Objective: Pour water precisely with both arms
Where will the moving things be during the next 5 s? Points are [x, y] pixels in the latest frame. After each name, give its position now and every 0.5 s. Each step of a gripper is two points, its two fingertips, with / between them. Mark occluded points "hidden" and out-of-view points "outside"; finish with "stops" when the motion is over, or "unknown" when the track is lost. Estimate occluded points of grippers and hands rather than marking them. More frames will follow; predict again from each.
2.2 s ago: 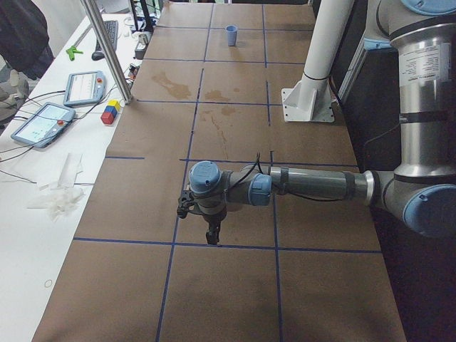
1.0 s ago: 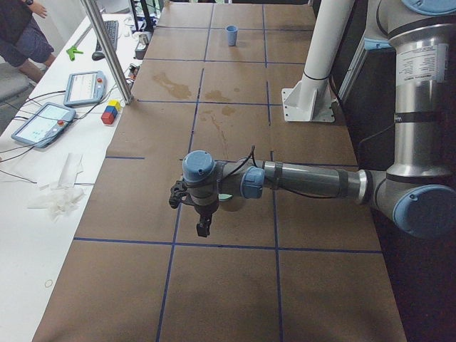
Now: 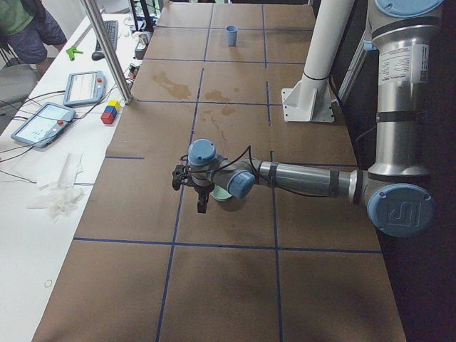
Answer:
light green bowl: [222, 190] hidden hidden hidden hidden [192, 137] [200, 123] [208, 109] [213, 99] stops
robot's left gripper: [204, 210]/[207, 190] [214, 211]/[215, 191] [219, 209]/[220, 192] [219, 200]/[220, 197] [210, 181]/[210, 181] [196, 147]/[196, 146] [209, 114]/[209, 114] [215, 107]/[215, 106] [214, 109]/[214, 102] [208, 117]/[210, 103] [206, 123]/[209, 108]

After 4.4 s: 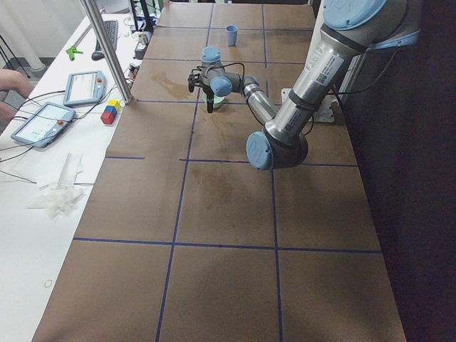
robot's left gripper: [210, 113]/[211, 100] [206, 122]/[209, 108] stops
robot's right gripper: [231, 1]/outside [227, 0]/outside [229, 5]/outside [237, 14]/[236, 8] [238, 23]/[237, 17] [238, 32]/[237, 26] [239, 37]/[237, 29] [238, 41]/[236, 33] [235, 42]/[234, 34] stops

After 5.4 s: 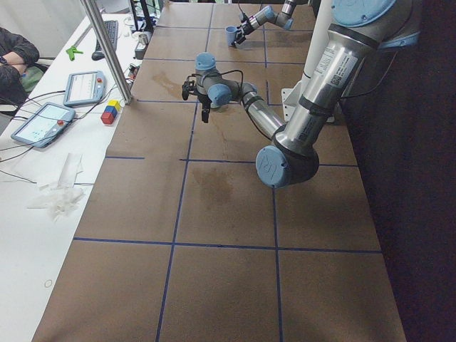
blue cup: [232, 36] [230, 34] [228, 32] [226, 30] [218, 37] [210, 43] [207, 53] hidden hidden hidden hidden
robot's right gripper: [232, 44]/[231, 37] [231, 44]/[230, 36] [230, 43]/[229, 37] [225, 38]/[223, 31] [216, 41]/[213, 33] [208, 52]/[205, 43] [205, 64]/[202, 53] [207, 74]/[204, 63] [210, 78]/[208, 66] stops

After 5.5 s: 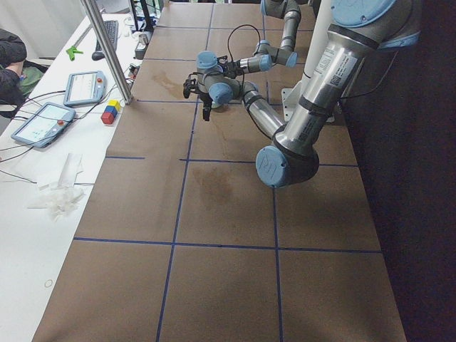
blue cup: hidden hidden hidden hidden hidden hidden hidden hidden [209, 52] [208, 41] [211, 32]
robot's right gripper: [214, 79]/[211, 67] [214, 79]/[211, 66] [214, 79]/[211, 66] [213, 79]/[211, 66] [213, 79]/[210, 66] [213, 79]/[210, 66] [211, 77]/[209, 63] [210, 72]/[208, 59] [208, 64]/[207, 53] [207, 52]/[207, 43] [211, 41]/[210, 33]

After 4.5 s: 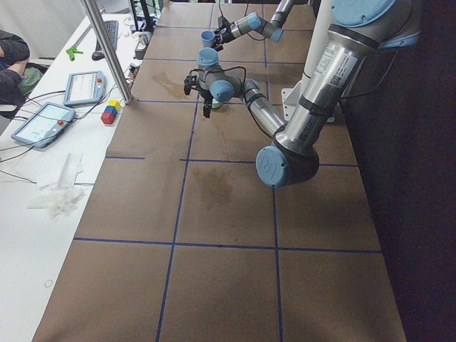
blue cup: [208, 41] [212, 31] [215, 32] [218, 33] [219, 34] [220, 35] [221, 37] stops
robot's right gripper: [207, 51]/[207, 42] [211, 41]/[211, 34] [215, 41]/[214, 34] [218, 40]/[217, 33] [219, 42]/[218, 35] [221, 44]/[220, 37] [221, 45]/[220, 38] [222, 45]/[221, 37] [223, 44]/[221, 37] [229, 43]/[227, 36] [236, 38]/[233, 32]

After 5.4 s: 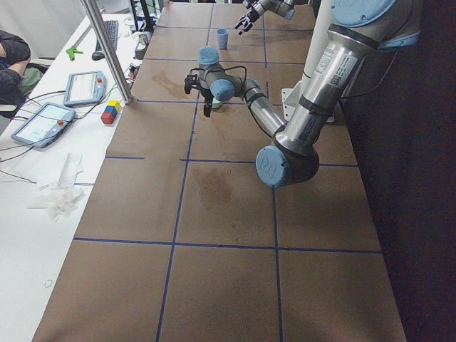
light green bowl: [214, 99] [214, 99] [214, 99] [214, 99] [214, 99] [214, 99] [211, 98] [208, 96] [204, 95] hidden hidden
robot's left gripper: [208, 117]/[211, 102] [208, 117]/[211, 103] [208, 116]/[210, 102] [208, 109]/[209, 95] [211, 108]/[212, 95] [215, 110]/[214, 97] [216, 110]/[215, 100] [216, 107]/[216, 105] [210, 103]/[210, 103] [196, 113]/[196, 112] [183, 142]/[183, 141]
robot's right gripper: [239, 34]/[236, 28] [235, 26]/[232, 21] [227, 13]/[225, 8] [226, 7]/[225, 2] [230, 4]/outside stops

